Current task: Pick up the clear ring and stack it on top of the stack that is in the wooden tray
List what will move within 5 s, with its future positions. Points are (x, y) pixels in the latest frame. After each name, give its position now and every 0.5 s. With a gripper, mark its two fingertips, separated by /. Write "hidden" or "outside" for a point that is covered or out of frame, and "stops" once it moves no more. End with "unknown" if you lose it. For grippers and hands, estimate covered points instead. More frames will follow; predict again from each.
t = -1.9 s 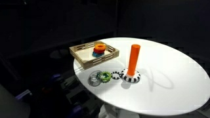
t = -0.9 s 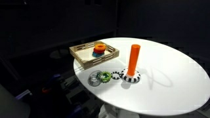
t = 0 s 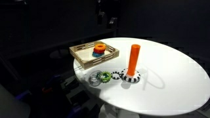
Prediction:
clear plastic ring: (95, 78) (95, 78) (95, 78) (95, 78) (95, 78) (95, 78) (95, 78) (95, 78) (96, 77) (96, 67) (96, 55)
gripper: (108, 29)/(100, 26) (107, 38)/(100, 33) (105, 42)/(98, 36) (102, 56)/(95, 49) (102, 74)/(95, 65) (104, 83)/(96, 73) (103, 88)/(96, 77) (102, 87)/(97, 80) (101, 83)/(99, 80) (102, 77)/(100, 74) (100, 62)/(98, 60)

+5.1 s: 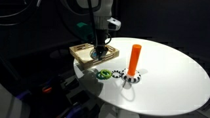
clear plastic ring: (96, 53) (96, 43) (95, 40) (97, 40) (99, 39) (100, 40) (100, 42) (100, 43) stops
gripper: (100, 60)/(98, 58) (98, 49)/(97, 47) (97, 47)/(96, 44) (99, 47)/(97, 45) (102, 44)/(100, 42) (103, 46)/(101, 44) (102, 47)/(101, 45) (102, 47)/(100, 45) (102, 48)/(98, 44) (104, 48)/(99, 42) (103, 45)/(97, 39)

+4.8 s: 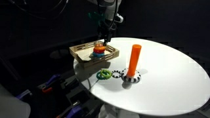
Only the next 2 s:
gripper: (104, 46)/(99, 40) (104, 43)/(97, 38) (106, 34)/(98, 30) (105, 22)/(97, 19) (104, 19)/(96, 16)

